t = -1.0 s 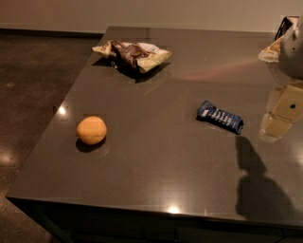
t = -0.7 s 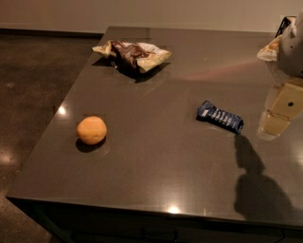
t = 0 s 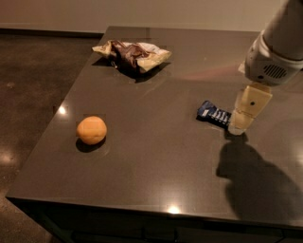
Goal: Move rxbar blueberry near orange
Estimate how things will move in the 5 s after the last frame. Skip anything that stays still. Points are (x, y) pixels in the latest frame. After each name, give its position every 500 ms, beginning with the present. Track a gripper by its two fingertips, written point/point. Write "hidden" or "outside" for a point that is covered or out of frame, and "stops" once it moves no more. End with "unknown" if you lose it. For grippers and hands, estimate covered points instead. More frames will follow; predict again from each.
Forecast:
blue snack bar: (220, 118) (220, 118) (220, 118) (220, 118) (221, 118) (222, 114) (223, 111) (200, 109) (174, 112) (159, 123) (145, 135)
robot gripper: (234, 132)/(240, 70) (227, 134)/(235, 80) (219, 136)/(229, 90) (214, 137)/(225, 98) (214, 135)/(226, 102) (218, 127)/(226, 105) (221, 120)/(225, 109) (199, 118)/(203, 106) (175, 122)/(179, 109) (161, 134)/(164, 120) (147, 145)/(150, 131)

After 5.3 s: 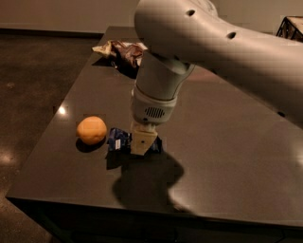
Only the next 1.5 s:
blue snack bar: (135, 142) (132, 144) (129, 145) (129, 150)
robot gripper: (137, 153)/(140, 139) (134, 155)/(137, 140) (131, 156)/(134, 141) (132, 174)/(134, 131)

